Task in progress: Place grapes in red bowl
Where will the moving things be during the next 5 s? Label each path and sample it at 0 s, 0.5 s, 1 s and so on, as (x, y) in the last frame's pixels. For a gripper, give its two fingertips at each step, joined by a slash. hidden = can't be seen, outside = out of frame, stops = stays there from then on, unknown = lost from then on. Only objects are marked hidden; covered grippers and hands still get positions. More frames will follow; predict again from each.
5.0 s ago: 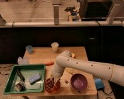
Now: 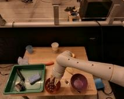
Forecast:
robot's right gripper: (55, 85)/(49, 79) (55, 85)/(49, 79) (55, 85)/(49, 79) (56, 85)/(49, 79) (57, 85)/(49, 79) (58, 86)/(49, 77) (59, 86)/(48, 77) stops

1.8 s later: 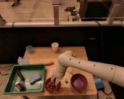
robot's right gripper: (56, 85)/(49, 79) (57, 85)/(50, 79) (59, 86)/(48, 77) stops

